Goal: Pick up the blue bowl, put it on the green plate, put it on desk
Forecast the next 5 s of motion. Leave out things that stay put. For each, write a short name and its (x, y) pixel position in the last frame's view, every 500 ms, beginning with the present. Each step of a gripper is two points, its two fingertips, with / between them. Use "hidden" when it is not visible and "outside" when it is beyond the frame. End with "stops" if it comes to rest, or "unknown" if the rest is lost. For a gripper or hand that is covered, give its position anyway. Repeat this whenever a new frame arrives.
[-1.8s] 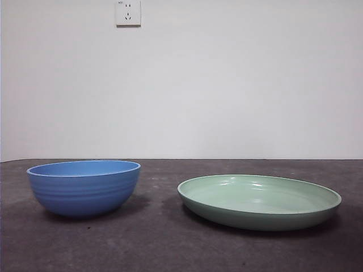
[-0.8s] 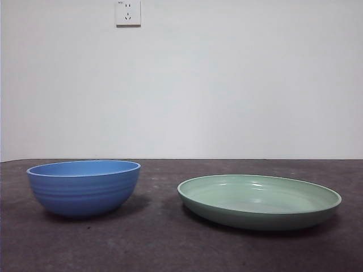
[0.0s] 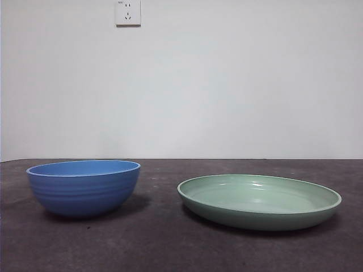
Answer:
blue bowl: (83, 188) (83, 188) (83, 188) (83, 188) (83, 188) (83, 188) (83, 188) (77, 185) (96, 150) (173, 140) (246, 146)
left gripper: outside (33, 11)/(71, 0) (17, 28)/(59, 0) (13, 36)/(58, 0) (2, 113)/(57, 70) (11, 173)/(69, 138) (19, 190)/(57, 174) (30, 186)/(42, 182) (54, 147)/(59, 145) (130, 137)/(135, 135) (202, 142)/(206, 140)

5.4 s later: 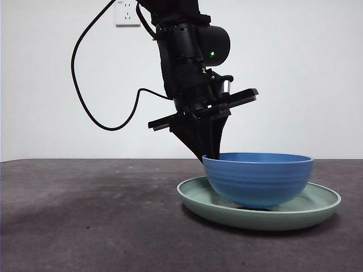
blue bowl: (258, 180) (257, 183) (257, 184) (257, 184) (257, 184) (257, 184) (257, 184) (257, 184) (257, 184) (236, 162) (202, 140)
green plate: (259, 202) (259, 202) (259, 202) (259, 202) (259, 202) (259, 202) (259, 202) (259, 202) (259, 202) (237, 180) (202, 158)
left gripper: (211, 170)/(216, 168) (193, 156)/(227, 148) (164, 100)/(214, 81) outside outside outside outside outside outside outside outside
right gripper: outside outside outside outside outside outside (318, 148)/(359, 170) (312, 172)/(349, 193) (308, 192)/(335, 203) (288, 177)/(303, 183) (258, 157)/(263, 160)

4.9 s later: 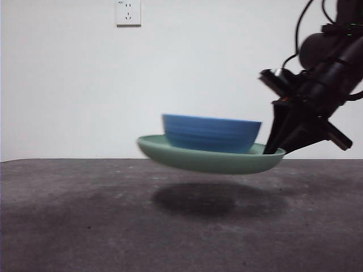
blue bowl: (211, 137) (165, 168) (151, 181) stops
green plate: (211, 154) (164, 186) (154, 199) stops
right gripper: (265, 155)/(271, 158) (227, 182)/(232, 184) (208, 177)/(232, 188) (248, 94)/(300, 109) outside outside outside outside outside outside outside

